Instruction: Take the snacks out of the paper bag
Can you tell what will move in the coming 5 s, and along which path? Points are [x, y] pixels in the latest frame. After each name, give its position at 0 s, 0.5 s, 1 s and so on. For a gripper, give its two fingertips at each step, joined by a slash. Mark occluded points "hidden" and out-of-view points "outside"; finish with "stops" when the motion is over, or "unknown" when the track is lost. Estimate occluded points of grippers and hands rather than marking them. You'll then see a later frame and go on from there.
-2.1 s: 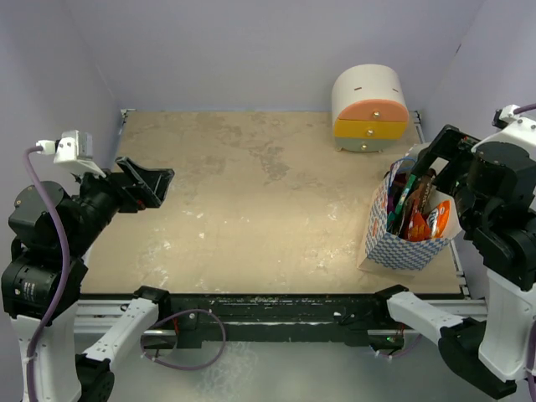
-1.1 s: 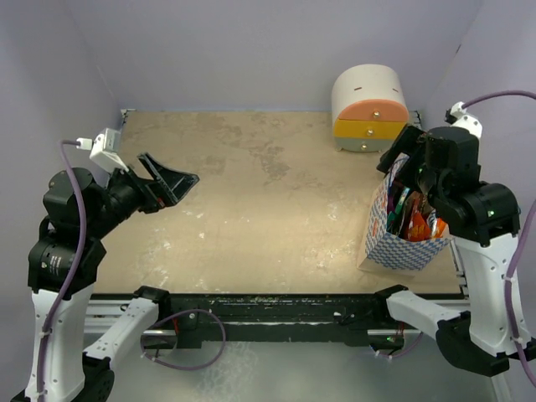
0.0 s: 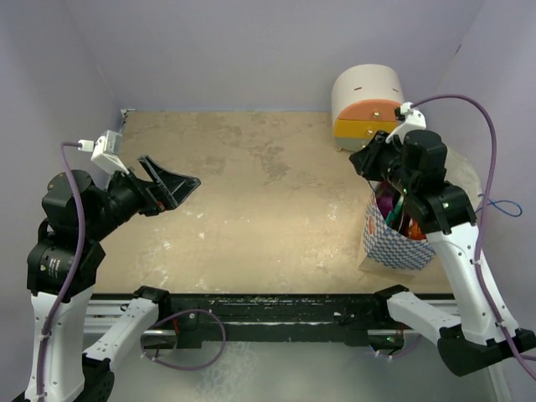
blue checkered paper bag: [416, 210] [395, 209] [366, 209] stops
green chip bag: [399, 201] [384, 207] [346, 197] [346, 197] [346, 197] [346, 197] [345, 198] [345, 199] [357, 180] [366, 141] [315, 107]
brown Kettle chip bag: [413, 203] hidden [356, 203] [356, 203] [356, 203] [358, 202] [358, 202] [358, 202] [359, 202] [354, 202] [354, 200]
red Doritos bag: [416, 228] [396, 224] [363, 222] stops
purple candy bag: [386, 202] [369, 207] [334, 203] [334, 201] stops
robot's left gripper: [176, 184]/[198, 178] [178, 186]/[199, 179] [180, 187]/[200, 178] [185, 187]/[204, 178] [194, 184]/[212, 174] [195, 189]/[212, 180] [192, 189]/[211, 181] [192, 189]/[212, 180] [191, 188]/[211, 179] [191, 188]/[211, 179] [170, 179]/[194, 174]
robot's right gripper: [351, 155]/[355, 156] [300, 171]/[300, 171] [277, 172]/[296, 170] [379, 191]/[408, 201] [364, 188]/[392, 200] [352, 162]/[371, 167] [349, 170]/[361, 173] [352, 175]/[352, 175] [368, 151]/[368, 151] [385, 107]/[385, 107] [314, 50]/[314, 50]

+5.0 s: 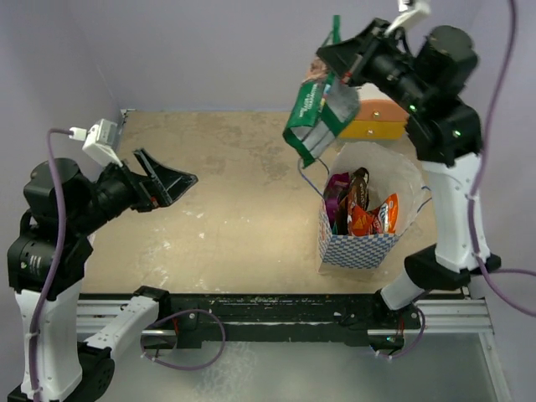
green chip bag: [321, 105] [237, 131] [254, 157] [265, 154] [230, 189] stops
robot's left gripper: [172, 179]/[195, 174] [158, 179]/[184, 174] [161, 175]/[188, 169] [155, 176]/[184, 171] [148, 183]/[177, 177] [174, 188]/[199, 181] [200, 190]/[219, 178] stops
robot's right gripper: [319, 49]/[319, 49] [237, 109]/[237, 109] [245, 136]/[245, 136] [251, 127]/[251, 127] [192, 175]/[207, 169] [270, 133]/[298, 124] [416, 199]/[436, 209] [387, 189]/[417, 208] [399, 183]/[425, 202] [411, 170]/[431, 184] [405, 158]/[424, 170]

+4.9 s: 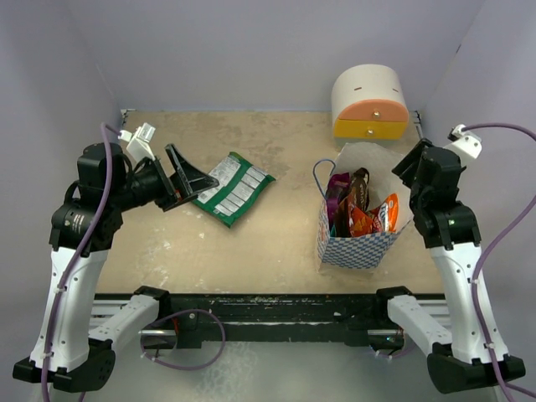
blue checkered paper bag: [365, 208] [357, 205] [348, 202] [347, 201] [345, 201] [330, 207] [330, 207] [330, 209] [331, 210] stops
brown Kettle chip bag: [353, 200] [348, 199] [342, 197] [341, 195] [341, 196] [331, 197] [331, 197] [331, 199] [331, 200] [328, 203] [325, 206]
red Doritos bag: [360, 222] [353, 219] [344, 216] [343, 215] [348, 218] [336, 219] [336, 219] [336, 219] [337, 220] stops
orange Fox's candy bag: [385, 215] [381, 209] [376, 201] [374, 194] [372, 190] [358, 188] [358, 188] [358, 189] stops
purple candy bag: [336, 198] [332, 195] [328, 192] [326, 191] [322, 193] [314, 193] [314, 193] hidden hidden hidden hidden
robot's left gripper: [198, 192]/[216, 180] [198, 189]/[217, 178] [199, 188]/[218, 177] [210, 176]/[226, 167] [217, 170]/[232, 161] [251, 184]/[264, 182] [311, 193]/[319, 195] [315, 194]/[326, 196] [314, 199]/[329, 203] [304, 193]/[324, 197] [321, 200]/[322, 201]
robot's right gripper: [407, 158]/[426, 170] [402, 154]/[422, 166] [406, 146]/[406, 146] [404, 139]/[404, 139] [394, 134]/[394, 134] [362, 138]/[362, 138] [364, 142]/[364, 142] [366, 145]/[366, 145] [367, 148]/[367, 148] stops

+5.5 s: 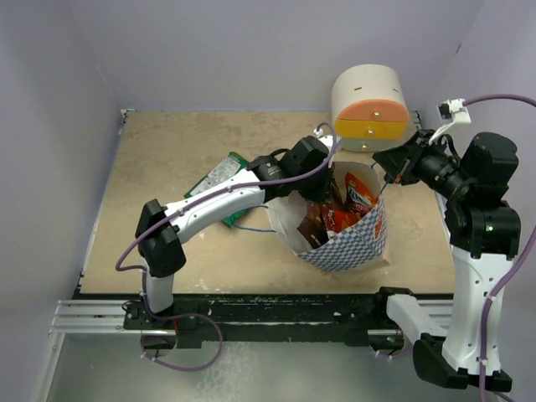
blue checkered paper bag: [330, 215] [340, 220] [343, 221] [344, 219] [346, 217] [348, 215] [348, 214] [348, 214] [357, 214] [362, 221] [356, 223]
brown Kettle chip bag: [322, 209] [326, 205] [272, 153] [239, 135] [243, 146] [235, 162] [224, 175] [221, 183] stops
red Doritos bag: [340, 224] [356, 226] [361, 224] [361, 222] [361, 223] [359, 222] [358, 222] [360, 220] [364, 216] [372, 219] [367, 227]
orange Fox's candy bag: [359, 193] [370, 201] [374, 203] [374, 202] [374, 201] [373, 201] [373, 201] [373, 198] [375, 192] [371, 185] [366, 186]
purple candy bag: hidden hidden [332, 211] [332, 210] [332, 210] [333, 210] [333, 210] [333, 210] [334, 212] [345, 216] [341, 218]
teal Fox's candy bag: hidden [332, 240] [335, 237] [338, 236] [340, 235] [341, 235] [342, 234] [343, 234] [352, 233] hidden hidden
yellow M&M's packet: hidden hidden hidden hidden hidden hidden hidden hidden hidden [384, 195] [381, 209]
robot's left gripper: [330, 197]/[330, 197] [343, 174]/[343, 174] [264, 98]/[264, 98] [224, 106]/[224, 106] [242, 117]/[242, 117] [232, 154]/[232, 154] [212, 176]/[212, 176] [199, 180]/[212, 176] [214, 188]/[231, 184] [237, 178]/[252, 174] [320, 200]/[331, 217]
robot's right gripper: [377, 152]/[377, 152] [402, 158]/[402, 158] [412, 155]/[412, 155] [411, 150]/[411, 150] [411, 147]/[411, 147] [406, 144]/[406, 144] [401, 144]/[401, 144] [406, 140]/[406, 140] [421, 131]/[421, 131] [381, 141]/[381, 141] [378, 143]/[378, 143]

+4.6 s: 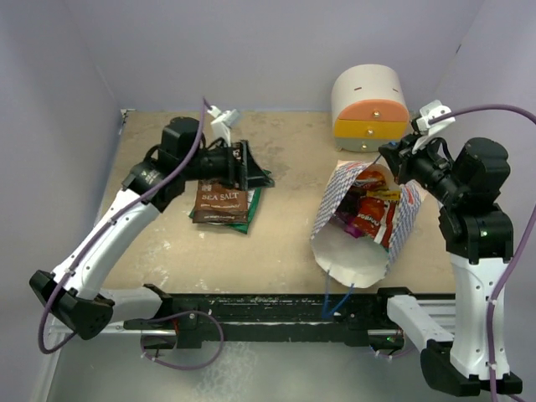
red Doritos bag: [374, 220] [365, 229] [367, 229] [355, 222] [343, 215] [329, 209] [292, 182] [254, 154] [221, 129] [233, 139] [237, 151]
orange Fox's candy bag: [369, 183] [366, 187] [366, 187] [365, 190] [364, 193] stops
purple candy bag: [348, 218] [340, 218] [340, 219] [339, 221] stops
yellow M&M's packet: [384, 195] [381, 211] [381, 211] [384, 217] [387, 223] [390, 228] stops
robot's left gripper: [259, 181]/[273, 182] [328, 199]/[341, 216] [335, 238]/[358, 247] [349, 247]/[368, 248] [360, 235]/[360, 235] [341, 181]/[341, 181] [267, 136]/[267, 136] [223, 106]/[223, 106] [221, 104]/[221, 104] [226, 111]/[226, 111] [221, 148]/[221, 148]
robot's right gripper: [380, 145]/[380, 145] [378, 143]/[378, 143] [382, 141]/[382, 141] [381, 141]/[381, 141] [385, 150]/[385, 150] [389, 151]/[389, 151] [390, 146]/[390, 146] [389, 146]/[389, 146] stops

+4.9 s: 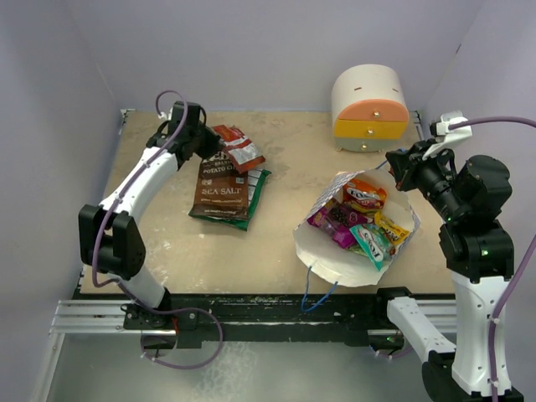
red Doritos bag: [237, 148] [237, 166] [237, 184] [246, 201] [259, 213] stops
orange Fox's candy bag: [363, 196] [363, 196] [363, 195] [363, 195] [363, 196] [362, 198] [362, 201] [362, 202] [363, 204] [364, 206] [366, 209]
teal Fox's candy bag: [371, 244] [371, 244] [371, 244] [371, 244] [371, 244] [370, 246] [369, 248] [369, 249] [365, 246] [360, 240] [355, 235]
yellow M&M's packet: [390, 228] [390, 228] [390, 228] [390, 228] [391, 228] [391, 229] [392, 230] [392, 230] [389, 233] [385, 238] [381, 242]
robot's left gripper: [222, 145]/[222, 145] [212, 179]/[212, 179] [203, 202]/[209, 193] [189, 212]/[203, 189] [228, 194]/[246, 185] [335, 227]/[350, 251] [357, 234]/[363, 251] [364, 232]/[364, 257] [364, 239]/[361, 256] [365, 243]/[365, 243] [354, 220]/[354, 220]
robot's right gripper: [389, 151]/[389, 151] [388, 149]/[388, 149] [387, 149]/[387, 149] [386, 150]/[386, 150] [383, 153]/[383, 153] [384, 163]/[384, 163] [385, 165]/[385, 165] stops

